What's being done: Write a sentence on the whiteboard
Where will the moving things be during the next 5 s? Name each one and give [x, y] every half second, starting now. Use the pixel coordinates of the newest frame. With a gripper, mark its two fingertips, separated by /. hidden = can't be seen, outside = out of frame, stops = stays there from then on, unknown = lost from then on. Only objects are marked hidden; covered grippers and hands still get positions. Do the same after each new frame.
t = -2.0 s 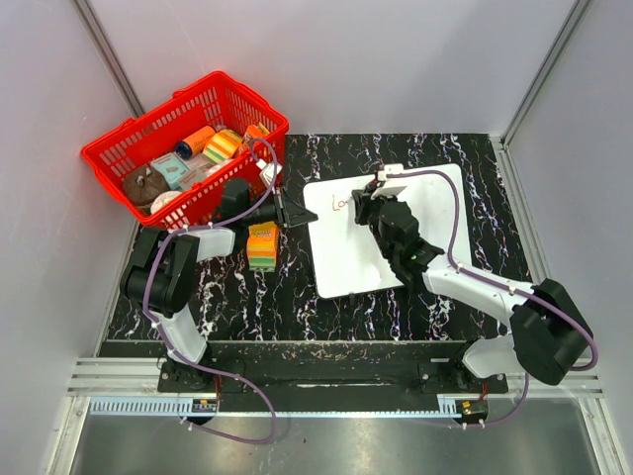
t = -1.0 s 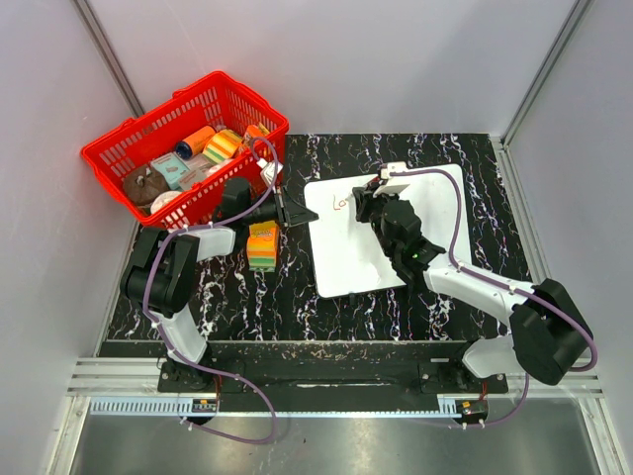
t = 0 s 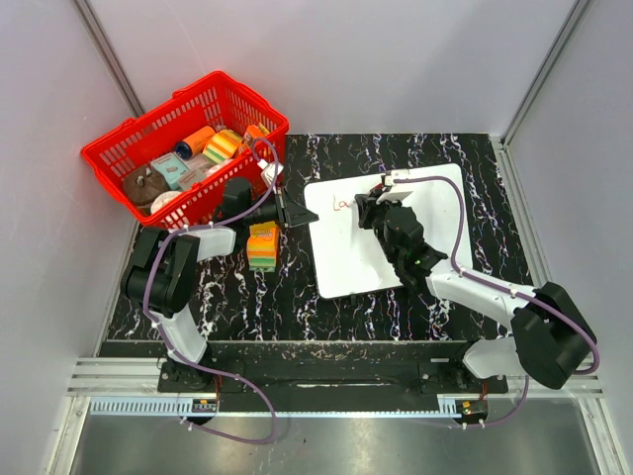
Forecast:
red marker: [370, 195] [369, 192] [369, 189] [373, 189] [375, 190] [375, 190] [374, 189] [374, 189] [378, 191] [384, 194] [389, 198]
robot's right gripper: [361, 195]/[362, 195] [362, 195]/[362, 195] [364, 188]/[364, 188] [368, 190]/[368, 190] [368, 191]/[369, 191] [371, 190]/[371, 190] [372, 186]/[372, 186] [368, 188]/[369, 188] [370, 194]/[370, 194] [375, 196]/[376, 196] [384, 197]/[384, 197]

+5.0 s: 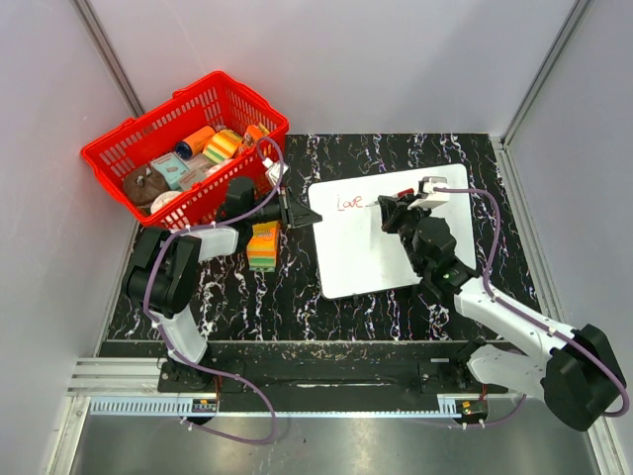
robot's left gripper: [321, 216]/[322, 217] [320, 216]/[324, 219] [321, 217]/[328, 222] [337, 219]/[337, 219] [331, 220]/[331, 220] [322, 222]/[322, 222] stops

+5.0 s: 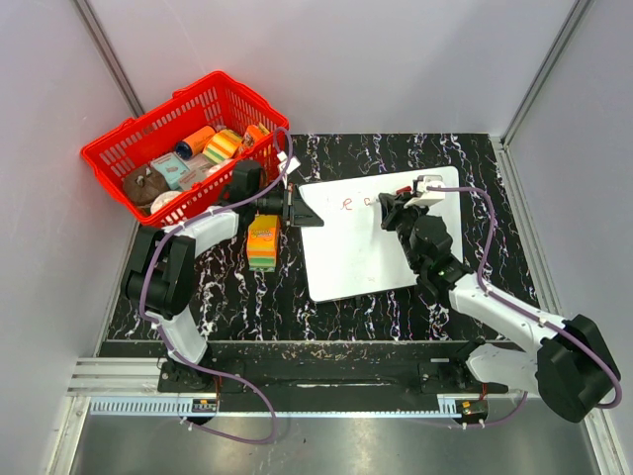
red marker: [391, 195] [391, 193] [391, 192] [392, 191] [395, 190] [397, 188] [399, 183] [400, 180] [400, 185] [400, 190] [401, 196]
robot's right gripper: [385, 194]/[386, 194] [386, 190]/[386, 190] [386, 190]/[386, 190] [386, 194]/[387, 194] [388, 195]/[388, 195] [392, 187]/[393, 187] [398, 181]/[398, 181] [396, 177]/[396, 177] [394, 179]/[394, 179] [395, 189]/[396, 189] [396, 195]/[396, 195]

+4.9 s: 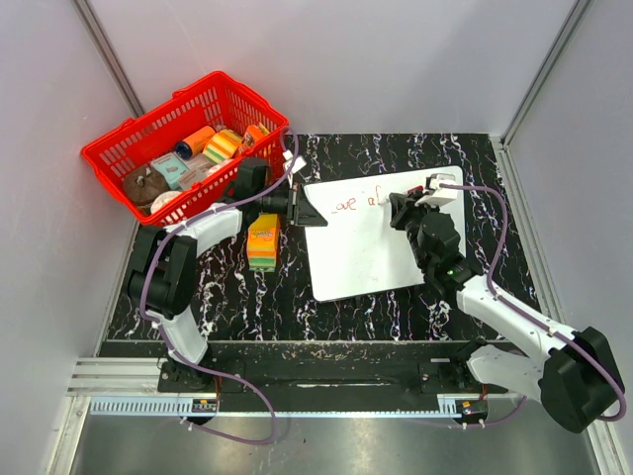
red marker: [401, 196] [403, 194] [406, 184] [405, 178] [406, 183] [407, 191] [409, 196] [404, 200] [397, 204] [381, 218] [371, 226]
robot's right gripper: [396, 194]/[396, 194] [399, 193]/[399, 193] [403, 181]/[403, 181] [403, 175]/[403, 175] [403, 183]/[403, 183] [403, 191]/[404, 191] [404, 196]/[405, 196] [412, 195]/[412, 195] [407, 196]/[407, 196] [374, 217]/[374, 217] [359, 224]/[359, 224]

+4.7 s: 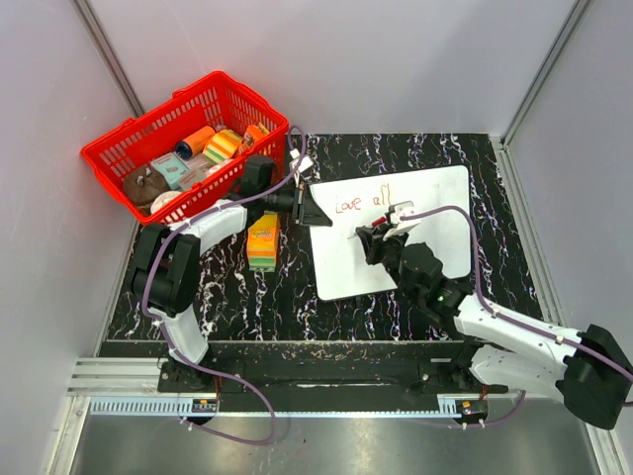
whiteboard: [391, 233] [391, 233] [390, 233] [389, 234] [386, 235] [384, 247] [390, 260] [394, 262] [394, 262] [395, 262] [398, 259]
red marker: [369, 228] [374, 224] [399, 237] [426, 251] [428, 253] [430, 255] [432, 256] [433, 256] [435, 257] [438, 258] [441, 258]
robot's left gripper: [332, 223]/[332, 223] [332, 223]/[332, 223] [328, 225]/[328, 225] [326, 228]/[326, 228] [318, 228]/[322, 230] [290, 230]/[308, 238] [266, 228]/[293, 239] [288, 240]/[309, 249] [321, 297]/[338, 308] [346, 300]/[361, 311] [368, 321]/[381, 334]
robot's right gripper: [361, 227]/[362, 227] [364, 222]/[364, 222] [397, 238]/[398, 238] [420, 249]/[421, 249] [419, 252]/[419, 252] [422, 251]/[422, 251] [424, 253]/[424, 253] [425, 254]/[425, 254] [426, 253]/[426, 253] [431, 255]/[431, 255] [432, 255]/[432, 255]

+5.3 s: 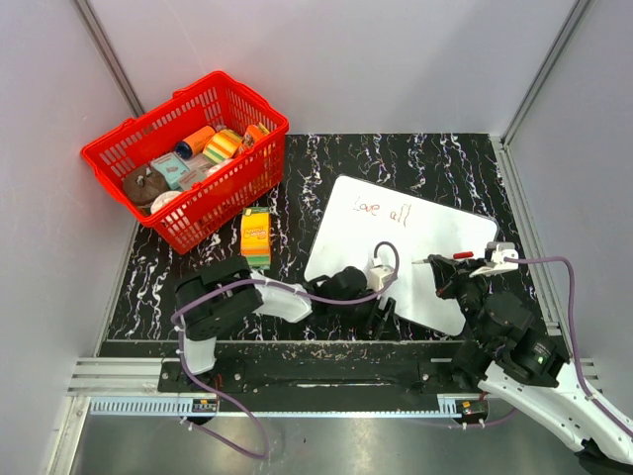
whiteboard: [401, 255] [401, 253] [401, 253] [401, 253] [401, 253] [400, 253] [391, 255] [386, 256] [381, 255] stops
red marker: [442, 258] [442, 258] [438, 258] [429, 255] [429, 254] [429, 254] [413, 249] [387, 230] [364, 239] [350, 246] [347, 246]
robot's left gripper: [387, 325]/[401, 337] [383, 324]/[397, 340] [325, 257]/[344, 266] [301, 243]/[314, 243] [322, 242]/[328, 243] [325, 252]/[325, 252] [318, 266]/[318, 266] [313, 271]/[313, 272] [308, 273]/[309, 273] stops
robot's right gripper: [434, 255]/[434, 255] [434, 255]/[434, 255] [430, 256]/[430, 256] [421, 254]/[422, 254] [421, 252]/[421, 252] [422, 252]/[422, 252] [404, 250]/[404, 250] [378, 230]/[378, 230] [356, 236]/[357, 236] [341, 245]/[342, 245] [340, 245]/[340, 245]

